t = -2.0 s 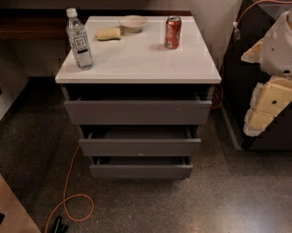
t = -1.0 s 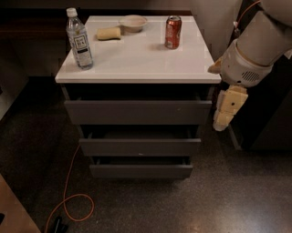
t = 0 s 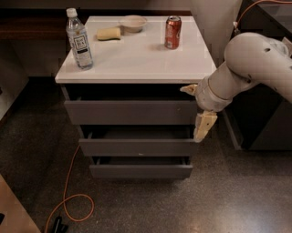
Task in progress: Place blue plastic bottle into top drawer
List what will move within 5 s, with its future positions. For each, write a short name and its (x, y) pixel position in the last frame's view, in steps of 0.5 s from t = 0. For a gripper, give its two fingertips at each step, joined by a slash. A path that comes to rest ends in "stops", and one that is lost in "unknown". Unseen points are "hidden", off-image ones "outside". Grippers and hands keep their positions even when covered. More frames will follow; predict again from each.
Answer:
grey drawer: (138, 108) (138, 108) (138, 108) (138, 108) (138, 108) (138, 108) (138, 110) (138, 112) (138, 115) (137, 118) (137, 122)
robot gripper: (197, 140)/(181, 89) (192, 143)/(178, 93) (187, 141)/(174, 94) (181, 138)/(169, 94) (177, 134)/(167, 95) (174, 131)/(165, 97) (171, 127)/(164, 100) (168, 122)/(164, 105) (167, 127)/(165, 111) (167, 130)/(165, 118) (167, 137)/(165, 126)

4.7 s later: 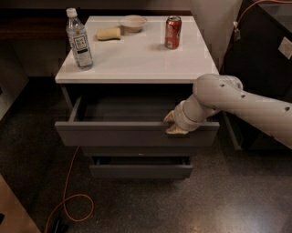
grey drawer: (137, 119) (137, 123) (137, 124) (137, 124) (137, 124) (137, 124) (137, 124) (137, 124) (137, 124) (137, 127) (136, 129)
robot gripper: (167, 132)/(165, 120) (167, 137)/(165, 127) (167, 137)/(165, 131) (165, 131)/(163, 124) (164, 125)/(162, 117) (163, 121)/(161, 114) (162, 123)/(162, 119) (161, 127)/(160, 124) (161, 132)/(160, 128) (161, 138)/(160, 134) (161, 141)/(160, 137)

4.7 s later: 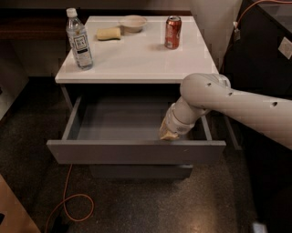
robot gripper: (161, 140)/(160, 136) (161, 142)/(160, 138) (161, 144)/(160, 140) (161, 147)/(159, 143) (160, 147)/(159, 144) (159, 142)/(158, 136) (157, 127)/(156, 114) (154, 119)/(153, 81) (149, 106)/(154, 58) (139, 94)/(153, 46) (138, 91)/(153, 46)

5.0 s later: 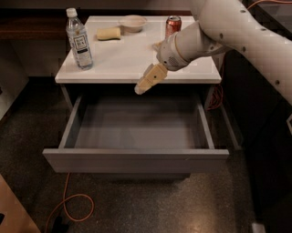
clear plastic bottle: (80, 42) (80, 42) (80, 42) (80, 42) (80, 42) (80, 42) (80, 42) (80, 40) (82, 35) (90, 35) (100, 39)
robot gripper: (138, 91)/(153, 46) (121, 81)/(136, 40) (103, 71)/(118, 34) (89, 61)/(103, 28) (79, 53)/(93, 25) (71, 47)/(83, 20) (60, 44)/(76, 19) (63, 39)/(73, 25) (67, 32)/(73, 25) (75, 30)/(81, 23) (85, 35)/(91, 28)

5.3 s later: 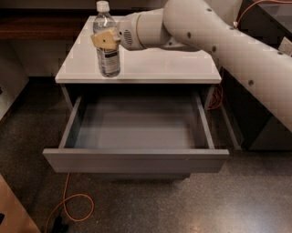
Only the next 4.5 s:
clear plastic bottle: (107, 43) (117, 54) (128, 70) (139, 88) (145, 101) (148, 112) (151, 123) (150, 129) (147, 131) (146, 130)
robot gripper: (92, 39)/(98, 31) (103, 52)/(108, 44) (114, 70)/(118, 61) (126, 91)/(129, 81) (134, 105)/(136, 95) (139, 117)/(140, 106) (144, 129)/(145, 118) (143, 137)/(144, 125) (143, 143)/(144, 124) (143, 147)/(144, 121)

